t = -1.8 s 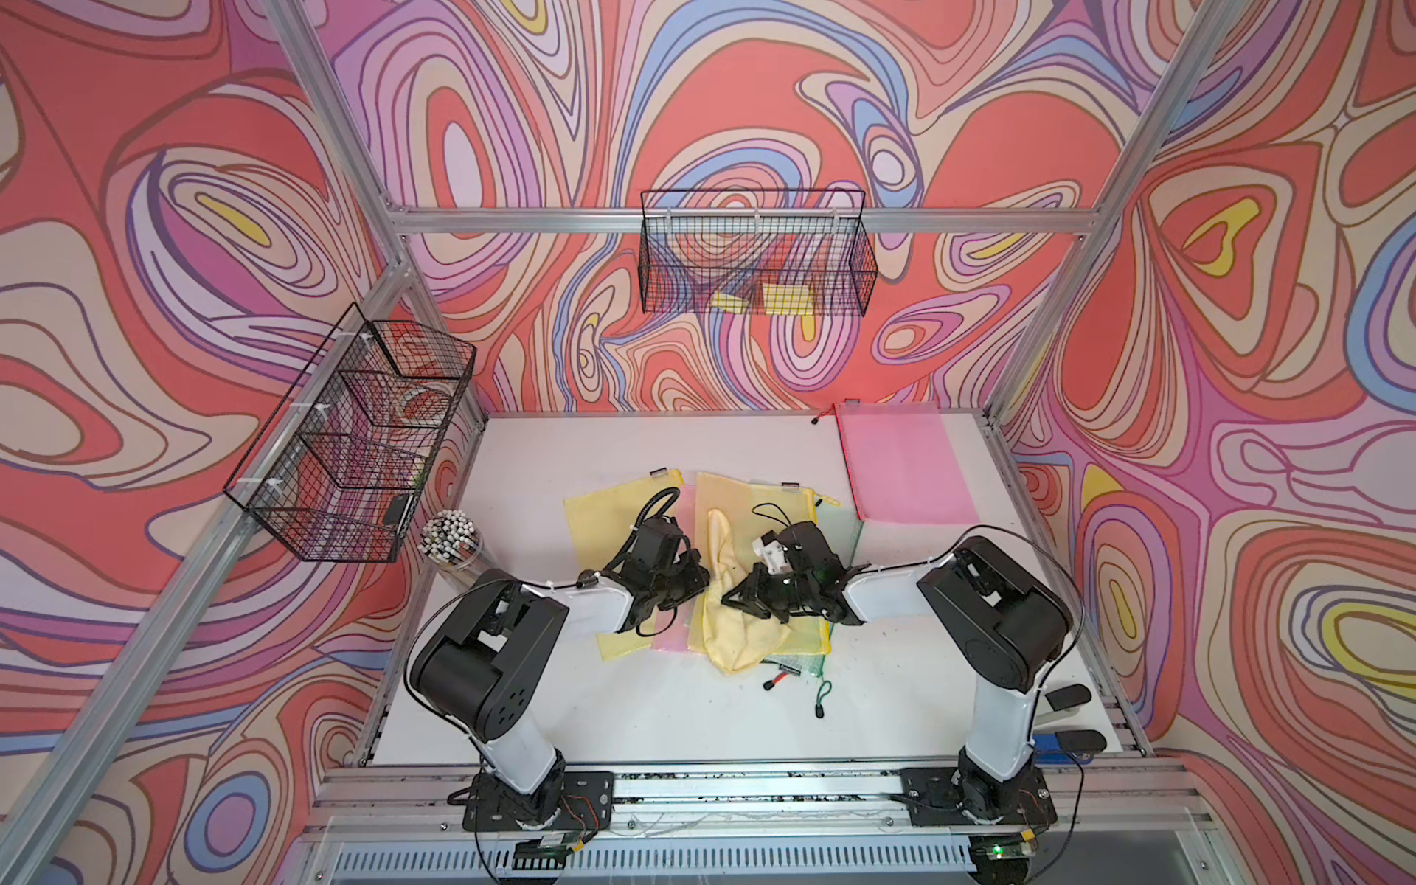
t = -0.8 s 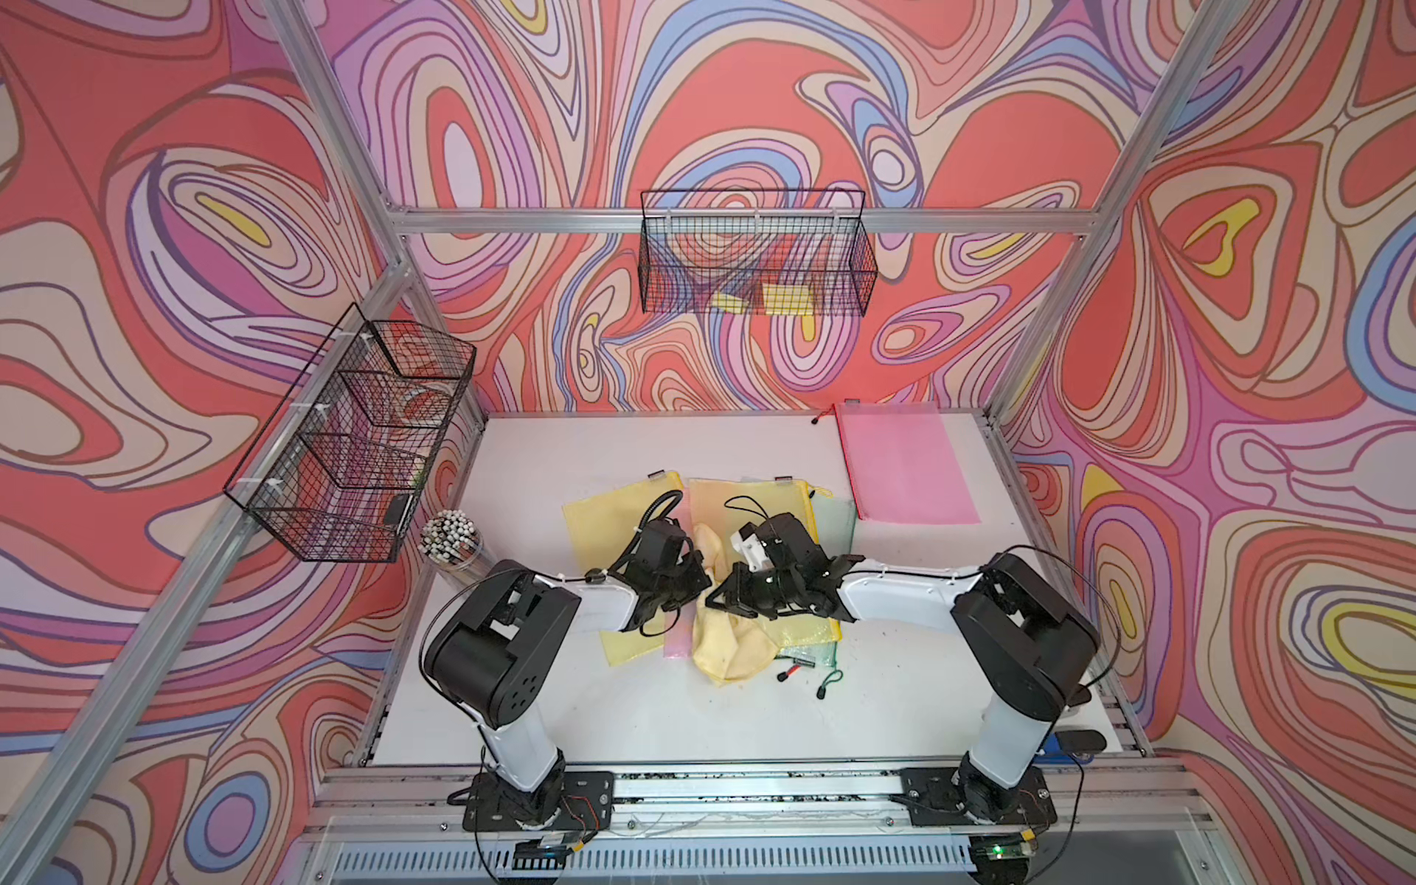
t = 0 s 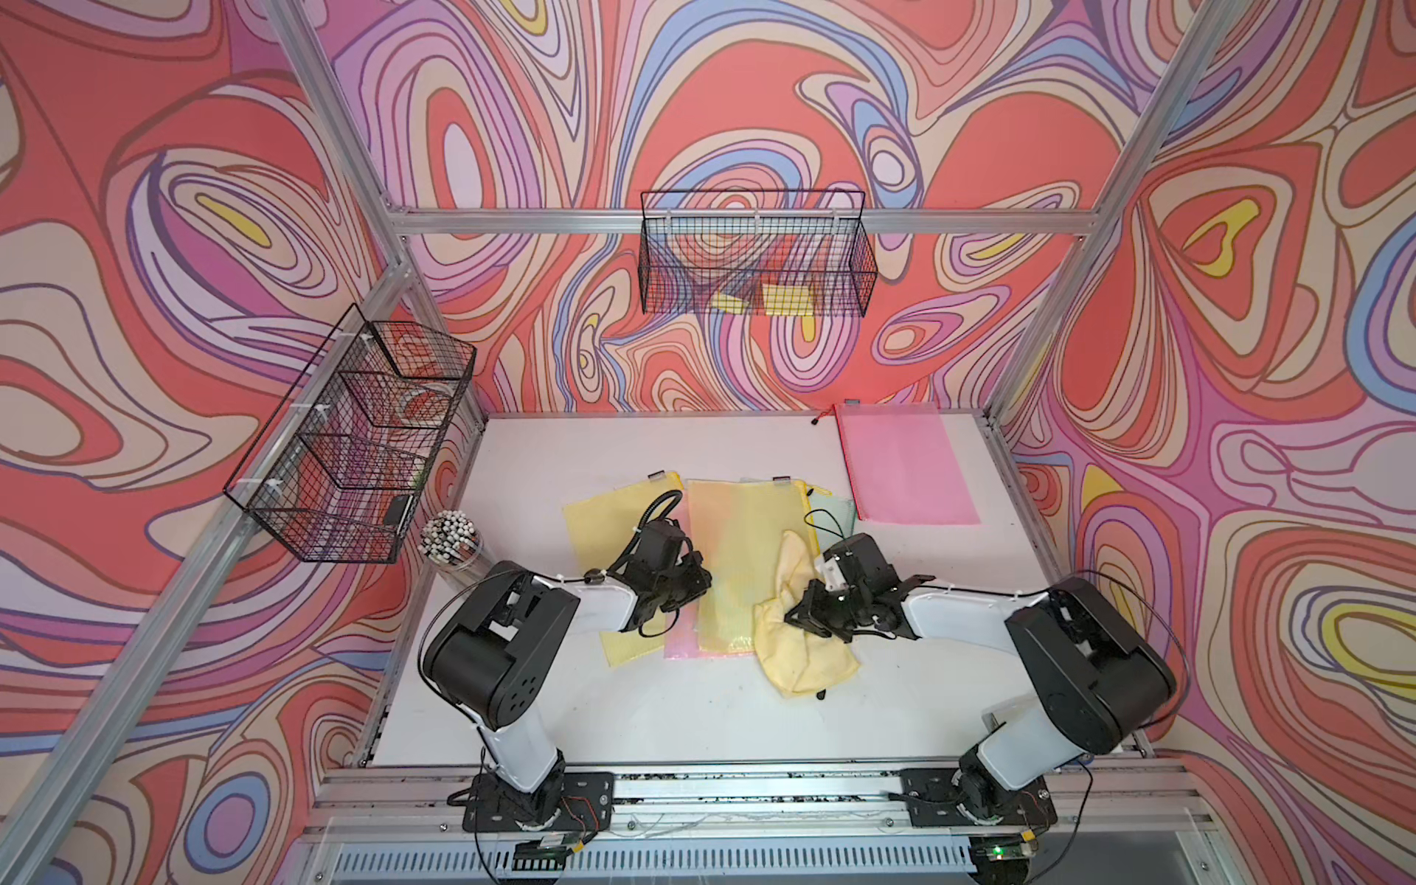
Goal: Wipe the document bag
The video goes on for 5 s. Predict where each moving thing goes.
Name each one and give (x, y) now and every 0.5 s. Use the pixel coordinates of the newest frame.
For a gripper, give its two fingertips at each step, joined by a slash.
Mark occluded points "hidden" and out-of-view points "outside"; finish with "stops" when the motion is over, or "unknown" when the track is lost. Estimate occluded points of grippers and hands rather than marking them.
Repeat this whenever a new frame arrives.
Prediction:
pale yellow cloth: (799, 631) (823, 611) (832, 602) (842, 594) (847, 589) (847, 589) (849, 588) (836, 581) (795, 567) (754, 553) (752, 558)
translucent yellow document bag: (750, 566) (748, 564) (709, 530) (669, 496) (639, 508) (627, 558) (632, 565) (656, 575) (691, 575) (726, 575) (726, 575)
clear document bag with green zipper: (785, 577) hidden hidden hidden (728, 586) stops
robot's left gripper: (709, 576)/(709, 576) (708, 574)/(708, 574) (707, 572)/(707, 572) (658, 550)/(658, 550) (613, 491)/(614, 491) (603, 488)/(604, 488) (603, 512)/(604, 512) (748, 533)/(748, 533) (764, 550)/(801, 558) (634, 572)/(664, 559) (653, 587)/(671, 578)
robot's right gripper: (788, 620)/(788, 620) (803, 592)/(803, 592) (763, 584)/(763, 584) (848, 567)/(848, 567) (845, 575)/(845, 575) (844, 573)/(844, 573) (846, 572)/(846, 572) (855, 570)/(855, 570) (857, 548)/(857, 548) (761, 544)/(761, 544) (759, 564)/(759, 564)

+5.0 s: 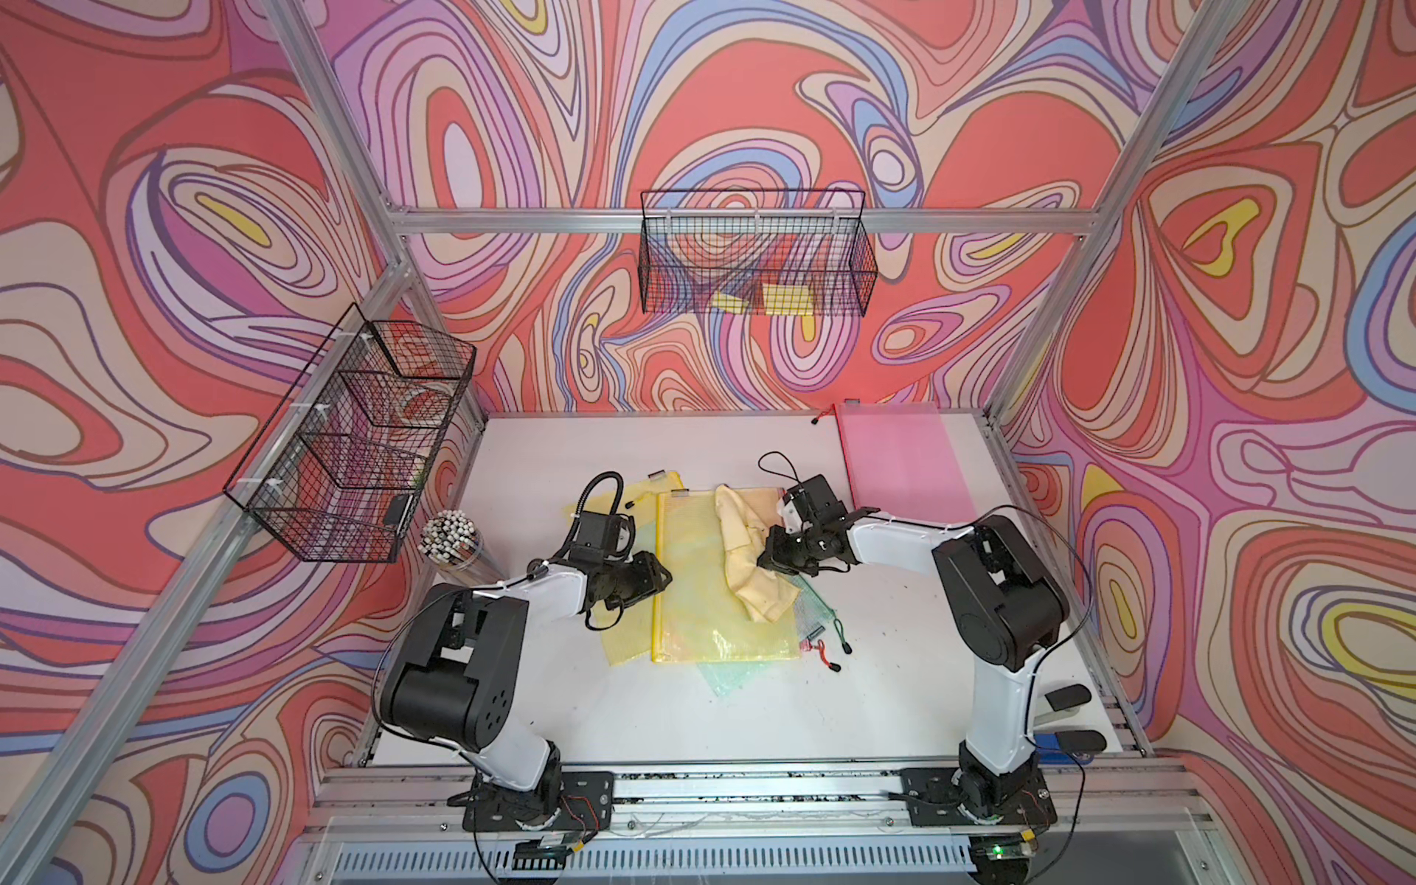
pale yellow cloth: (752, 558) (752, 558) (690, 555) (747, 544) (721, 539) (721, 529) (768, 534) (722, 553) (759, 563) (723, 582) (770, 582)
robot's right gripper: (759, 564)/(759, 564) (759, 564)/(759, 564) (677, 542)/(677, 542) (708, 555)/(708, 555) (717, 519)/(717, 519) (701, 518)/(701, 518) (788, 516)/(788, 516) (686, 558)/(686, 558) (771, 551)/(771, 551) (683, 586)/(683, 586) (789, 571)/(789, 571)

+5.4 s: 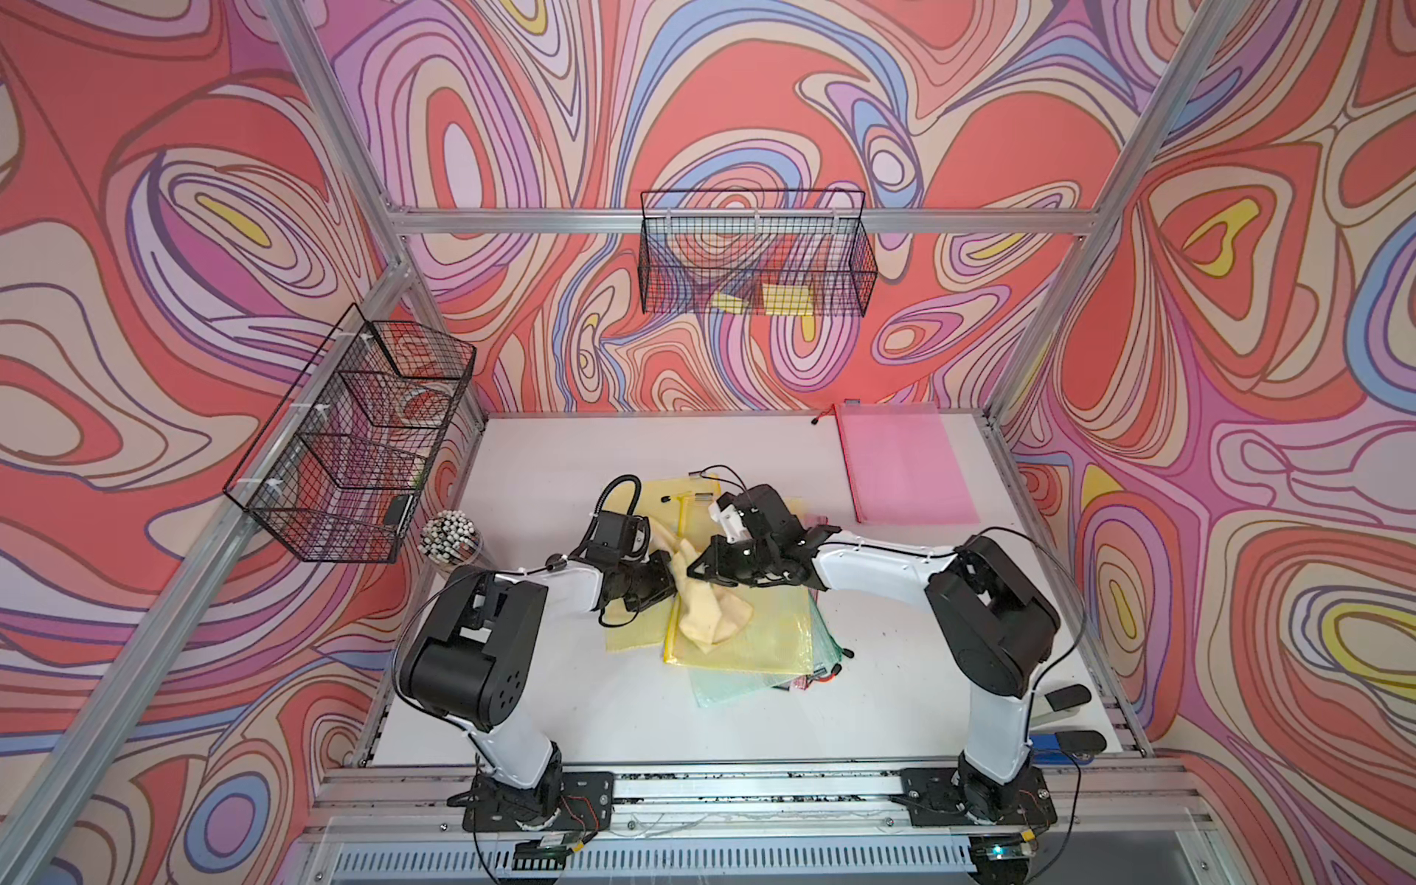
pale yellow cloth: (706, 593) (748, 604) (768, 593) (712, 626) (821, 606) (867, 551) (896, 561) (914, 569) (896, 568) (858, 562) (801, 551)
translucent yellow document bag: (739, 582) (741, 580) (741, 575) (739, 569) (737, 564) (723, 500) (830, 454) (893, 454) (890, 471) stops
robot's left gripper: (682, 585)/(683, 584) (683, 583)/(683, 583) (681, 580)/(682, 580) (681, 574)/(681, 573) (679, 570)/(680, 570) (703, 482)/(704, 482) (825, 442)/(826, 441) (850, 451)/(851, 450) (830, 472)/(860, 460) (703, 464)/(751, 456) (637, 584)/(679, 563)
robot's right gripper: (690, 572)/(690, 572) (742, 598)/(742, 598) (750, 573)/(750, 573) (705, 618)/(705, 618) (825, 591)/(825, 591) (880, 538)/(880, 538) (919, 540)/(919, 540) (929, 554)/(929, 554) (910, 560)/(910, 560) (873, 542)/(873, 542) (802, 531)/(802, 531)

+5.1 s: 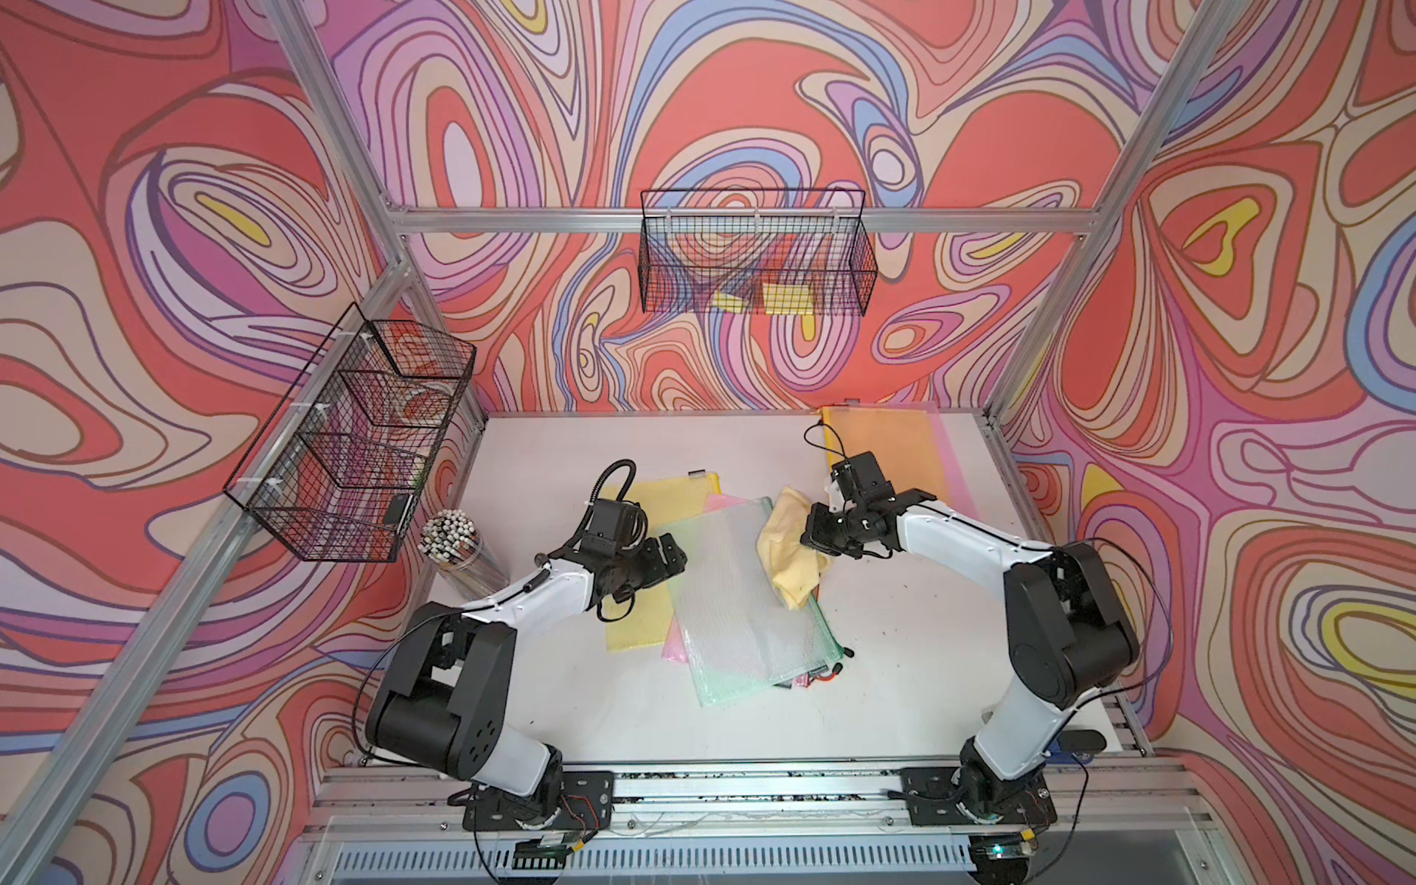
pale yellow cloth: (790, 549) (790, 551) (788, 551) (786, 549) (782, 554) (782, 551) (783, 545) (764, 546) (735, 554) (800, 561) (742, 578)
yellow document bag: (659, 560) (659, 560) (673, 555) (673, 555) (673, 555) (676, 555) (679, 555) stops
robot's left gripper: (645, 579)/(685, 559) (664, 583)/(695, 564) (675, 579)/(701, 560) (676, 591)/(696, 577) (685, 582)/(685, 581) (696, 588)/(696, 587) stops
robot's right gripper: (803, 541)/(803, 541) (804, 563)/(804, 563) (801, 562)/(801, 562) (800, 561)/(800, 561) (799, 562)/(799, 562) (705, 536)/(705, 536) (719, 547)/(719, 547) (755, 534)/(755, 534) (726, 549)/(726, 549) (802, 549)/(802, 549) (724, 576)/(724, 576)

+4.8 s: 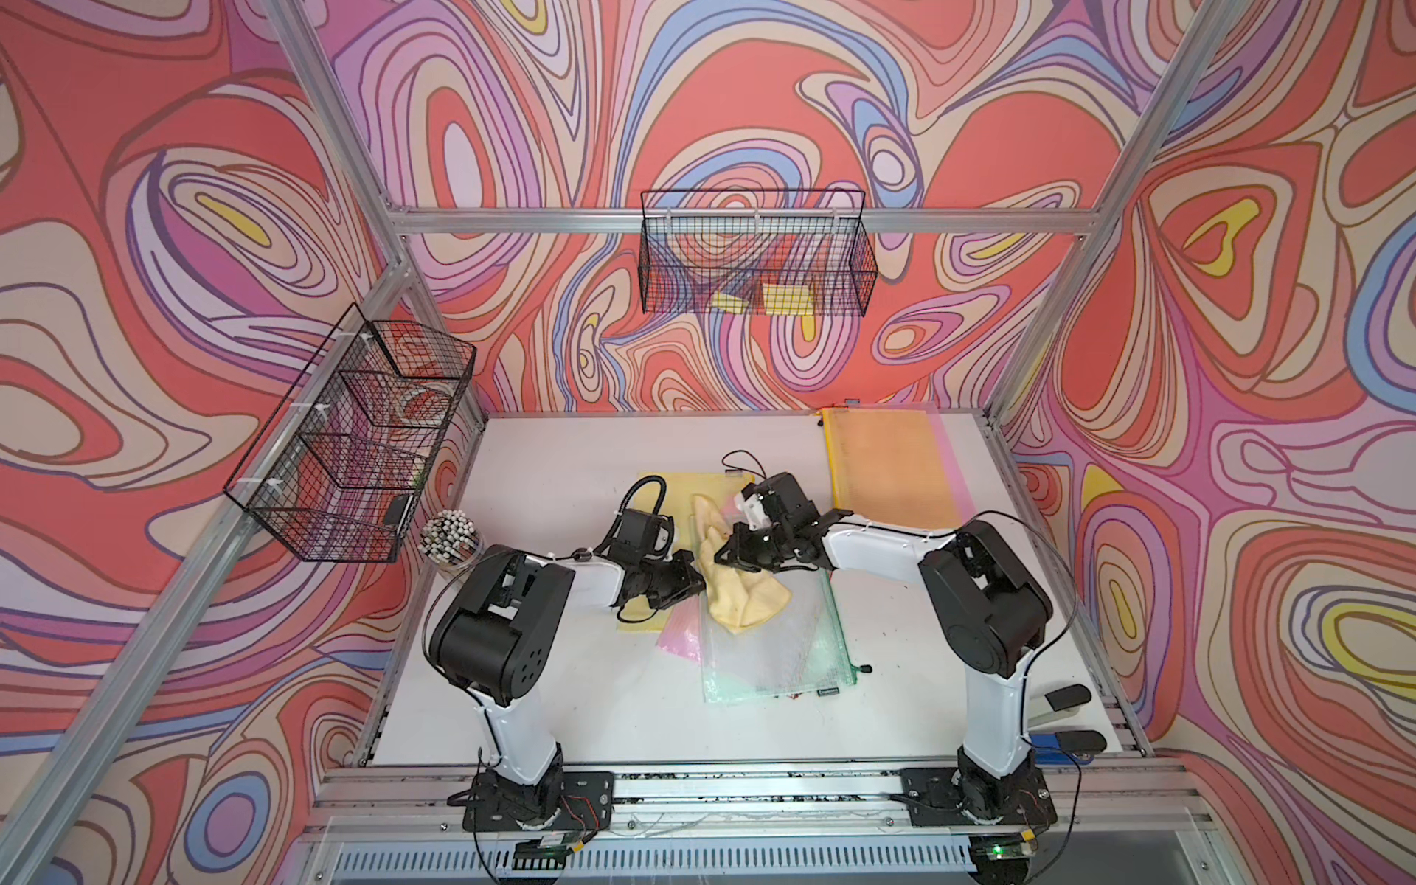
pale yellow cloth: (737, 575) (750, 582) (763, 589) (777, 593) (749, 598) (757, 616) (744, 633) (723, 650) (810, 628) (847, 608) (846, 608)
clear document bag with green zipper: (772, 604) (768, 601) (763, 597) (756, 585) (751, 581) (748, 578) (747, 575) (746, 573) (737, 566) (710, 564) (666, 540)
robot's left gripper: (707, 585)/(707, 585) (706, 585)/(706, 584) (703, 577)/(703, 576) (697, 567)/(697, 567) (693, 561)/(693, 561) (692, 563)/(692, 563) (690, 563)/(691, 563) (690, 562)/(690, 562) (685, 560)/(685, 560) (655, 549)/(655, 549) (604, 492)/(604, 492)
robot's right gripper: (719, 559)/(719, 559) (791, 573)/(791, 573) (742, 571)/(742, 571) (742, 594)/(742, 594) (756, 582)/(756, 582) (721, 615)/(721, 615) (805, 611)/(805, 611) (708, 642)/(708, 642) (798, 621)/(798, 621) (839, 587)/(839, 587) (839, 588)/(839, 588)

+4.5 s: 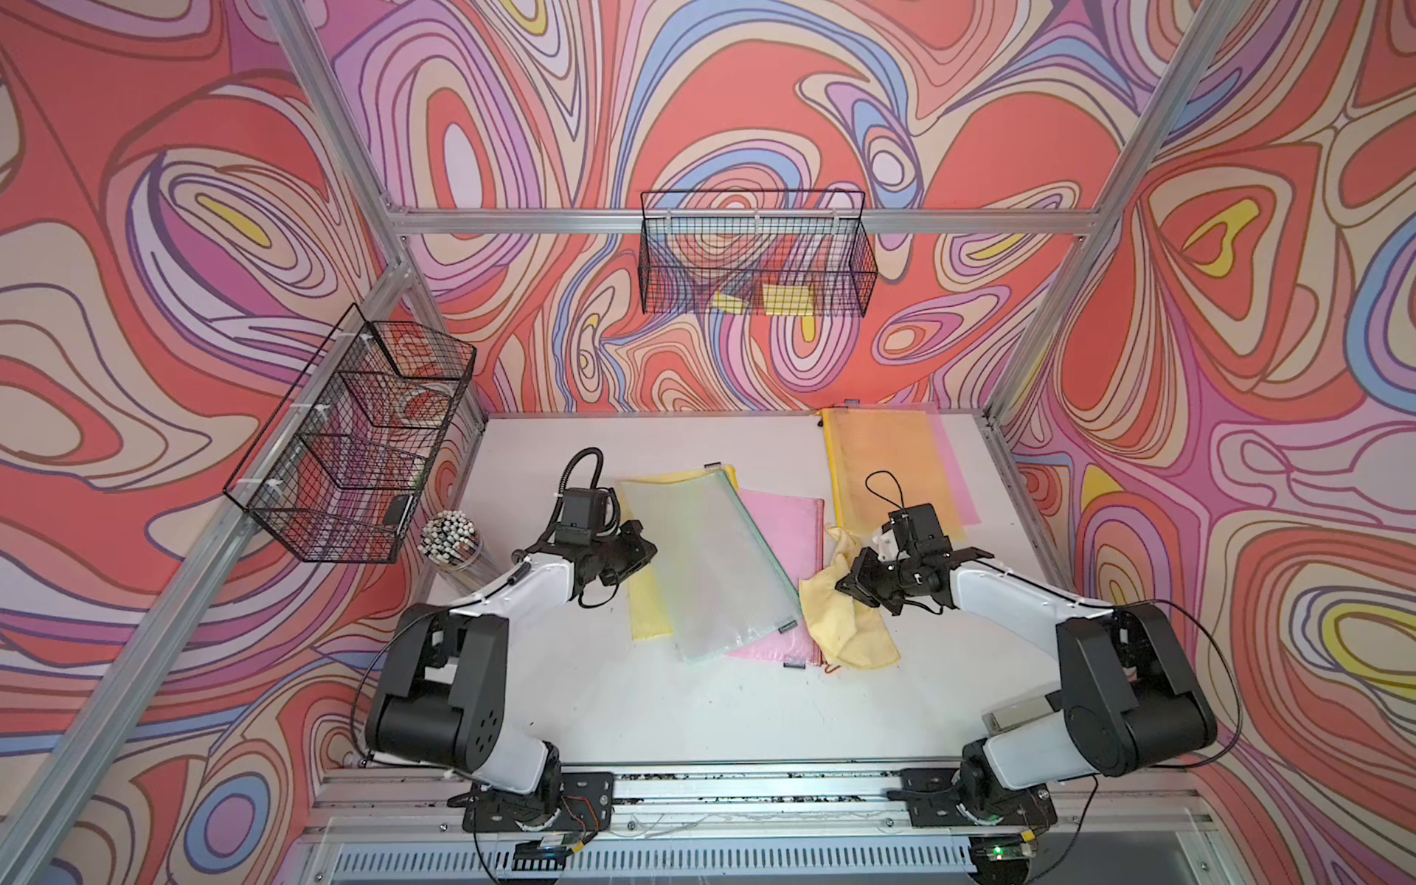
pale yellow cloth: (847, 608) (846, 608) (846, 608) (850, 608) (859, 602) (883, 572) (861, 581) (844, 594) (843, 597) (837, 593) (825, 584)
clear document bag with green zipper: (710, 564) (666, 540) (642, 532) (704, 567) (758, 584) (766, 607) stops
robot's left gripper: (655, 549)/(655, 549) (604, 492)/(604, 492) (644, 468)/(644, 468) (769, 502)/(770, 502) (826, 575)/(826, 575) (837, 572)/(860, 567) (761, 526)/(788, 516) (725, 554)/(747, 555) (726, 551)/(746, 554) (740, 556)/(741, 557) (734, 562)/(734, 562)
robot's right gripper: (839, 587)/(839, 587) (839, 588)/(839, 588) (842, 582)/(842, 582) (847, 584)/(847, 584) (863, 584)/(863, 584) (888, 552)/(888, 552) (867, 537)/(867, 537) (839, 581)/(839, 581) (833, 582)/(833, 582) (831, 584)/(831, 584) (789, 536)/(789, 536)

